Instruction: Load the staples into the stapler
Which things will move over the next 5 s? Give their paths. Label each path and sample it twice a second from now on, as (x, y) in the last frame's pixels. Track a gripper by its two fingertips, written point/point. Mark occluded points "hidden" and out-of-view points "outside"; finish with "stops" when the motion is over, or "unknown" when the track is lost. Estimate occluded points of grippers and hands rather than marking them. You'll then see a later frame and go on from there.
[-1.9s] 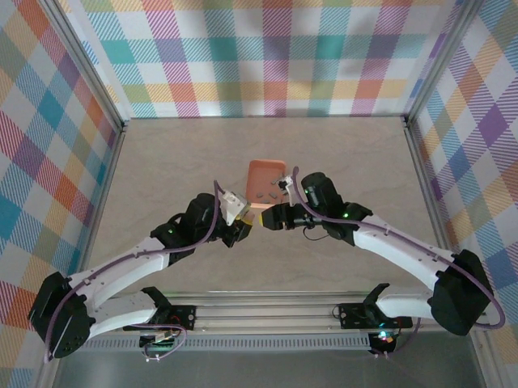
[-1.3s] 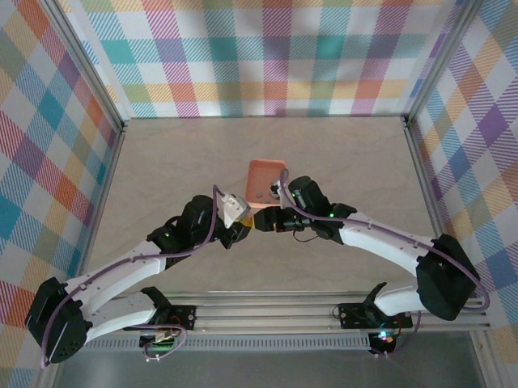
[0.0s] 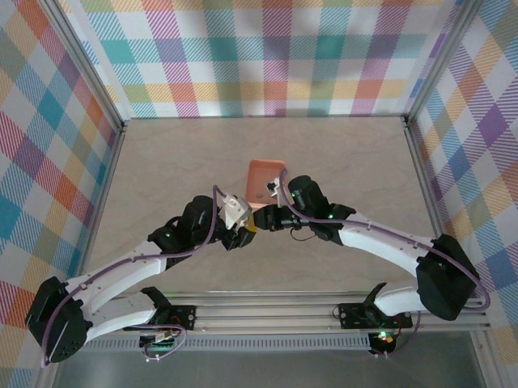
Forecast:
small pink and white stapler: hidden (270, 234) (269, 237) (268, 240) (267, 241) (266, 241) (265, 241) (266, 238) (267, 232) (263, 220) (258, 204)
robot's left gripper: (246, 217)/(255, 229) (249, 221)/(257, 242) (259, 229)/(260, 248) (263, 232)/(262, 245) (264, 232)/(264, 245) (260, 228)/(261, 245) (263, 236)/(262, 247) (262, 233)/(262, 240) (256, 226)/(256, 233) (252, 216)/(253, 222) (246, 201)/(249, 206)
robot's right gripper: (251, 218)/(254, 218) (269, 228)/(271, 224) (272, 241)/(272, 236) (270, 243)/(270, 238) (271, 242)/(271, 238) (270, 243)/(270, 238) (269, 243)/(268, 238) (275, 240)/(274, 235) (280, 233)/(281, 229) (282, 227)/(285, 221) (283, 214)/(291, 211)

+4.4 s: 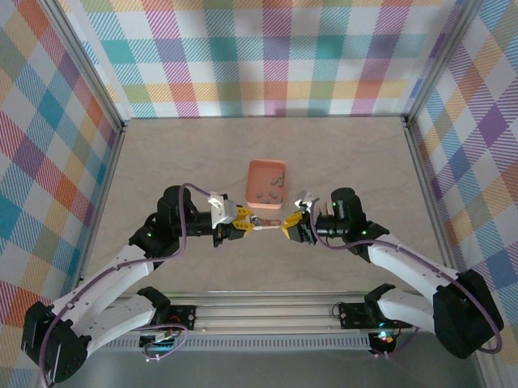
small pink and white stapler: (264, 223) (258, 206) (259, 198) (260, 194) (263, 198) (272, 203) (282, 226) (277, 235) (270, 233) (268, 229) (267, 225)
robot's left gripper: (252, 217)/(253, 224) (247, 204)/(249, 209) (245, 194)/(249, 199) (249, 194)/(252, 200) (251, 195)/(254, 201) (242, 191)/(253, 210) (215, 194)/(237, 206) (206, 201)/(230, 208) stops
robot's right gripper: (282, 228)/(285, 223) (283, 218)/(291, 213) (281, 198)/(289, 200) (275, 188)/(279, 195) (268, 186)/(268, 189) (279, 188)/(281, 189) (282, 216)/(284, 212) (273, 226)/(273, 223) (264, 222)/(264, 219) (261, 215)/(261, 213) (261, 215)/(262, 211)

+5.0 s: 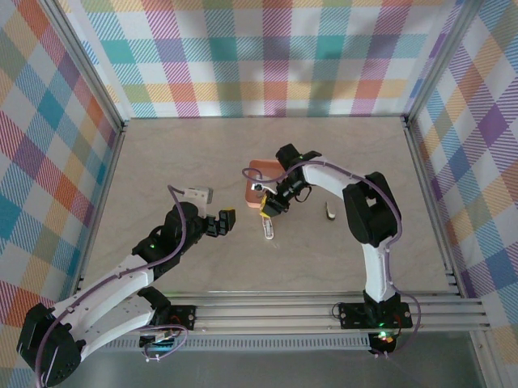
small pink and white stapler: (267, 225) (267, 234) stops
salmon plastic tray: (265, 183) (265, 183) (265, 183) (265, 183) (265, 183) (265, 183) (274, 186) (280, 188) stops
grey staple strip: hidden hidden hidden hidden hidden (274, 195) (281, 197) (287, 199) stops
robot's left gripper: (205, 204)/(231, 209) (204, 204)/(230, 209) (204, 204)/(230, 209) (203, 204)/(231, 208) (223, 184)/(250, 182) (242, 179)/(266, 176) (255, 183)/(277, 180) (249, 181)/(272, 176) (202, 194)/(225, 185) (184, 203)/(207, 190) (182, 205)/(204, 192)
robot's right gripper: (261, 214)/(262, 211) (261, 220)/(261, 217) (258, 226)/(258, 222) (259, 214)/(260, 208) (283, 189)/(294, 187) (290, 194)/(301, 195) (298, 195)/(312, 197) (294, 185)/(307, 185) (284, 191)/(295, 188) (285, 200)/(293, 194) (281, 198)/(289, 193)

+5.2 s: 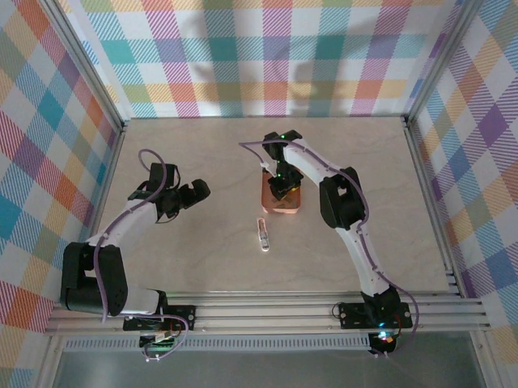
robot's left gripper: (182, 205)/(204, 192) (182, 205)/(204, 192) (182, 205)/(204, 192) (181, 209)/(204, 196) (181, 212)/(203, 201) (188, 219)/(208, 211) stops
robot's right gripper: (282, 199)/(289, 193) (283, 199)/(289, 194) (285, 201)/(290, 197) (283, 196)/(285, 194) (280, 178)/(283, 177) (277, 211)/(280, 210) (268, 231)/(271, 230) (264, 237)/(267, 236) stops

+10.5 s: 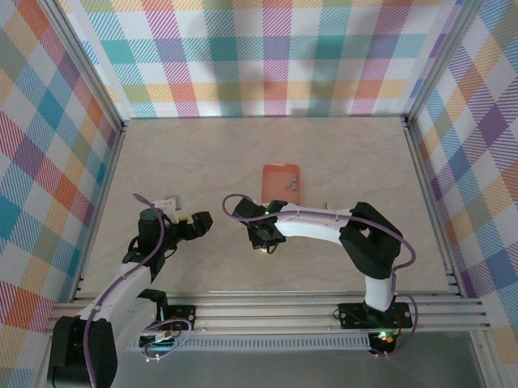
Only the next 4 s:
robot's left gripper: (189, 219)/(210, 215) (189, 219)/(210, 215) (189, 219)/(210, 215) (189, 219)/(210, 215) (189, 219)/(210, 215) (189, 220)/(210, 216) (189, 220)/(210, 216) (189, 220)/(210, 216) (207, 206)/(226, 206)
robot's right gripper: (262, 240)/(265, 239) (262, 241)/(268, 239) (260, 233)/(268, 231) (265, 234)/(274, 234) (264, 237)/(270, 237) (265, 237)/(270, 237) (265, 234)/(271, 234) (264, 237)/(270, 238) (274, 236)/(281, 237)

